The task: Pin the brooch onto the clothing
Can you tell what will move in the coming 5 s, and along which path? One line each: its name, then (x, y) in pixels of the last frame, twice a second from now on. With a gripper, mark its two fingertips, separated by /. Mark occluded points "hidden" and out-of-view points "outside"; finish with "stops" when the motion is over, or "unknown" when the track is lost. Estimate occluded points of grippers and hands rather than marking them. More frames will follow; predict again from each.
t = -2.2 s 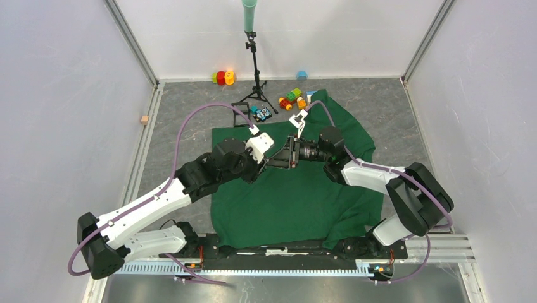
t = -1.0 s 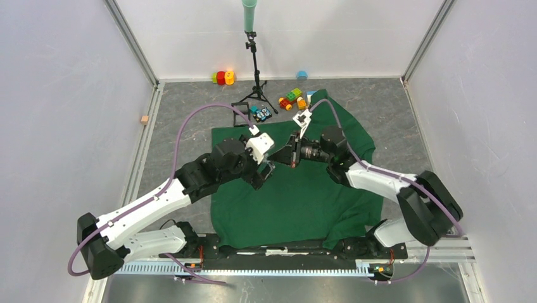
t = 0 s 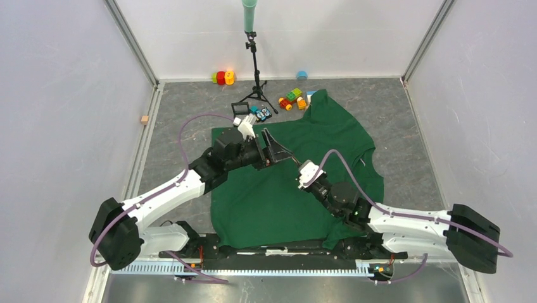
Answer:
gold brooch: (294, 159) (292, 162) (292, 163) (292, 158) (277, 147) (275, 159) (276, 171) (279, 176) stops
robot's left gripper: (281, 160)/(293, 154) (285, 162)/(291, 158) (288, 160)/(291, 158) (289, 159)/(289, 159) (273, 146)/(273, 146) (271, 157)/(271, 157) (273, 169)/(273, 169) (277, 173)/(277, 173) stops
robot's right gripper: (296, 161)/(296, 161) (291, 162)/(291, 162) (289, 162)/(289, 162) (284, 170)/(293, 161) (288, 169)/(308, 150) (292, 160)/(304, 140) (289, 172)/(290, 155) (283, 173)/(283, 163) (282, 175)/(282, 168) (279, 173)/(279, 172) (280, 179)/(280, 168)

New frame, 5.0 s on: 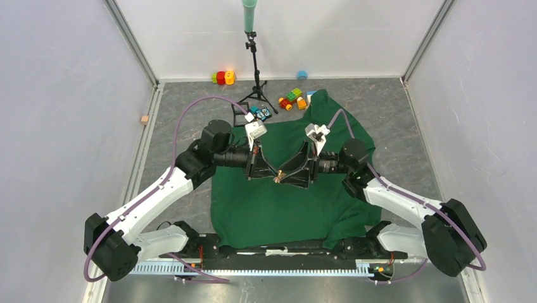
gold brooch: (279, 177) (281, 174) (281, 173) (281, 174) (281, 174) (281, 174) (281, 175) (281, 175) (281, 175) (280, 170) (277, 163)
robot's left gripper: (278, 173)/(278, 173) (278, 170)/(278, 170) (279, 170)/(279, 170) (279, 170)/(279, 170) (279, 169)/(280, 172) (277, 170)/(280, 176) (278, 173)/(279, 176) (280, 175)/(280, 175) (281, 176)/(281, 176) (279, 171)/(279, 171) (275, 163)/(275, 163)
robot's right gripper: (280, 179)/(280, 168) (288, 170)/(289, 160) (285, 168)/(286, 163) (284, 170)/(284, 169) (283, 170)/(283, 170) (283, 170)/(283, 170) (282, 170)/(282, 170) (282, 171)/(282, 171) (282, 171)/(282, 171) (284, 164)/(286, 155) (310, 154)/(325, 147)

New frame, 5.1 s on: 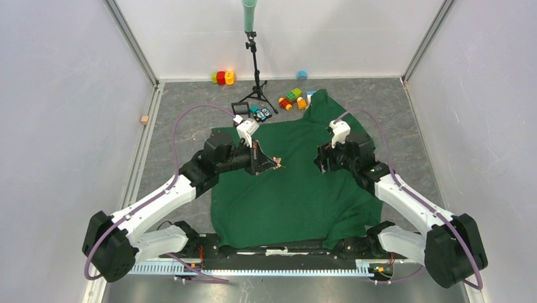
gold brooch: (277, 162) (288, 168) (293, 171) (301, 174) (307, 173) stops
robot's left gripper: (277, 163)/(277, 163) (287, 169)/(287, 169) (292, 172)/(292, 172) (299, 173)/(299, 173) (308, 174)/(308, 174) stops
robot's right gripper: (315, 160)/(329, 154) (318, 173)/(328, 168) (319, 170)/(321, 169) (323, 174)/(323, 174) (322, 171)/(322, 171) (321, 172)/(321, 172) (320, 172)/(320, 172) (320, 173)/(320, 173) (319, 174)/(319, 174) stops

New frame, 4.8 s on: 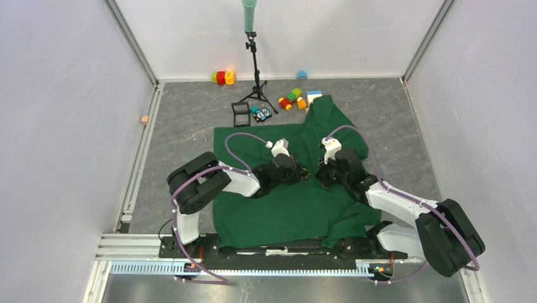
robot's right gripper: (316, 174)/(316, 174) (315, 176)/(315, 176) (315, 176)/(317, 176) (317, 175)/(324, 172) (317, 179)/(319, 178) (315, 178)/(315, 178) (313, 180)/(313, 180) (313, 176)/(326, 168) (327, 172)/(345, 166) (325, 178)/(341, 173) (321, 177)/(331, 174)

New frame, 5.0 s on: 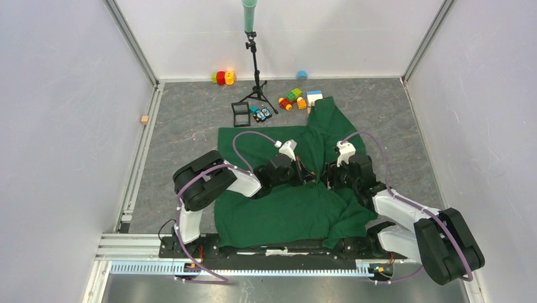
gold brooch: (313, 177) (311, 177) (312, 178) (312, 179) (312, 180) (312, 181) (309, 184) (307, 190) (305, 191) (302, 193) (300, 194)
robot's left gripper: (316, 178)/(316, 178) (313, 178)/(313, 178) (314, 178)/(314, 178) (313, 180)/(313, 180) (314, 180)/(314, 180) (313, 181)/(313, 181) (312, 183)/(312, 183) (309, 190)/(309, 190) (307, 192)/(307, 192) stops
robot's right gripper: (321, 177)/(331, 174) (319, 175)/(324, 172) (319, 179)/(326, 174) (316, 181)/(321, 177) (316, 179)/(318, 178) (315, 181)/(316, 180) (313, 183)/(313, 183) (311, 189)/(311, 189) (308, 191)/(308, 191) (306, 192)/(306, 192) (303, 192)/(303, 192)

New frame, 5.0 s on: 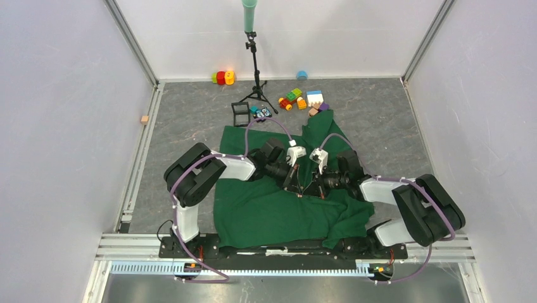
green shirt: (292, 183) (291, 184) (290, 186) (290, 189) (290, 192) (289, 194) (288, 197) stops
robot's right gripper: (303, 192)/(303, 192) (300, 193)/(300, 193) (304, 197)/(304, 197) (307, 187)/(312, 180) (301, 188)/(305, 170) (299, 201)/(299, 183) (300, 207)/(298, 189) (300, 205)/(299, 193) (300, 199)/(299, 197) (299, 200)/(299, 197) (299, 204)/(299, 190)

